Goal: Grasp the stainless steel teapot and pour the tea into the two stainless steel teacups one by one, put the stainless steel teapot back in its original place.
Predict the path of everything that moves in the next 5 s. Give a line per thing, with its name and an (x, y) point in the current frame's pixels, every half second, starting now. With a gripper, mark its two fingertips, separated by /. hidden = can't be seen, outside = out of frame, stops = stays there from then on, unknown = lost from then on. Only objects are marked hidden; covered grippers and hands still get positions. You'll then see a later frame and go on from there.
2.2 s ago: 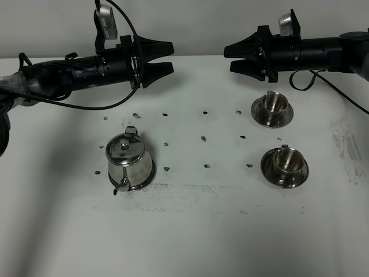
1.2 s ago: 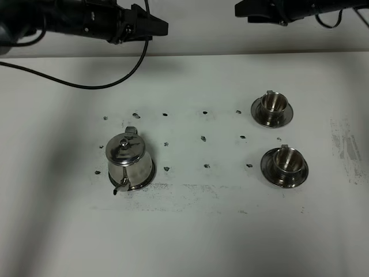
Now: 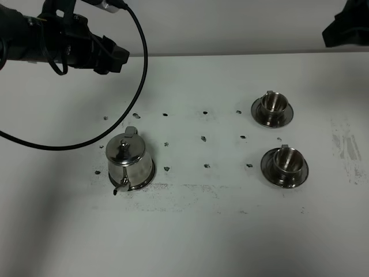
left gripper: (128, 57)/(119, 67) (133, 70)/(125, 73) (137, 83)/(132, 79) (141, 94)/(137, 84) (144, 94)/(137, 82) (146, 95)/(136, 81) (151, 96)/(140, 79) (161, 98)/(150, 79) (168, 103)/(157, 84) (166, 113)/(154, 99) (161, 123)/(142, 121)

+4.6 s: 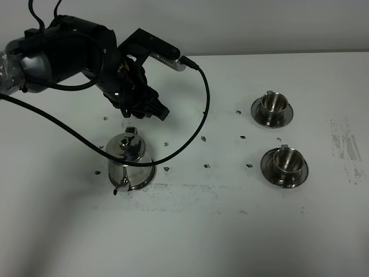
stainless steel teapot: (128, 159) (128, 159) (127, 160) (126, 160) (123, 160) (121, 159) (121, 159) (121, 159) (121, 159) (120, 160) (117, 162)
round steel teapot saucer: (132, 171) (132, 171) (130, 171) (129, 171) (126, 171) (124, 171) (124, 171) (124, 171) (124, 171) (122, 172) (120, 173)
left gripper: (165, 115)/(152, 103) (160, 125)/(140, 125) (151, 127)/(131, 127) (142, 129)/(121, 129) (126, 131)/(109, 132) (108, 127)/(93, 127) (44, 138)/(52, 119) (70, 144)/(84, 123) (72, 152)/(89, 135) (69, 163)/(91, 149) (56, 164)/(80, 151)

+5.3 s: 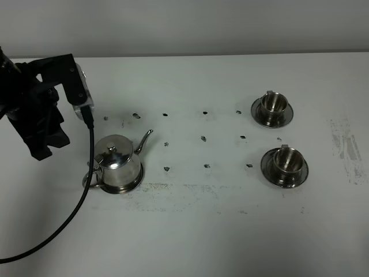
stainless steel teapot: (117, 162) (117, 162) (117, 162) (117, 162) (117, 162) (117, 162) (117, 162) (117, 162) (117, 162) (116, 157) (114, 147)
left gripper: (43, 156)/(66, 142) (40, 183)/(62, 162) (65, 181)/(72, 170) (75, 187)/(81, 171) (85, 189)/(89, 172) (92, 189)/(92, 173) (97, 189)/(93, 176) (99, 188)/(92, 177) (99, 187)/(92, 178) (98, 182)/(92, 175) (95, 173)/(90, 166)

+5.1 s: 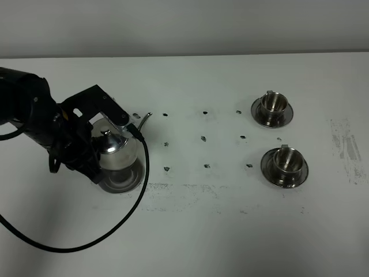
stainless steel teapot: (114, 145) (132, 117) (191, 79) (213, 84) (219, 83) (226, 88) (222, 84) (224, 78) (225, 80) (226, 82) (231, 78)
left gripper: (95, 172)/(90, 165) (111, 141)/(106, 134) (168, 94)/(164, 87) (189, 96)/(187, 89) (195, 94)/(193, 87) (202, 96)/(200, 89) (199, 92)/(198, 85) (203, 87)/(201, 80) (204, 87)/(203, 80) (206, 87)/(205, 80) (210, 82)/(209, 75)

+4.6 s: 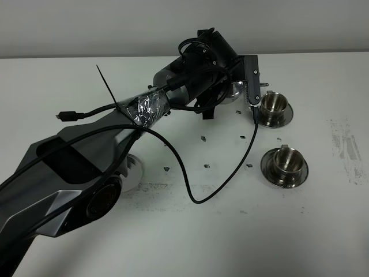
stainless steel teapot: (227, 82) (232, 78) (232, 77) (233, 76) (234, 76) (233, 74) (232, 73) (233, 71) stops
left gripper: (206, 87)/(205, 80) (211, 80)/(210, 74) (212, 78)/(211, 71) (213, 76)/(213, 69) (214, 74)/(215, 67) (213, 72)/(214, 66) (212, 71)/(213, 64) (213, 69)/(215, 62) (215, 66)/(217, 59) stops

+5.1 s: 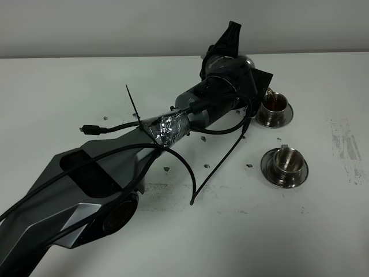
stainless steel teapot: (236, 70) (237, 71) (232, 80) (228, 90) (224, 100) (221, 116) (221, 119) (220, 115) (227, 119) (235, 125) (241, 127)
left gripper: (216, 67)/(218, 60) (217, 68)/(218, 61) (211, 82)/(212, 75) (206, 96)/(205, 89) (201, 111)/(198, 104) (202, 132)/(197, 126) (203, 137)/(198, 131) (200, 132)/(196, 126) (205, 130)/(202, 124) (211, 130)/(211, 123) (215, 125)/(217, 118)

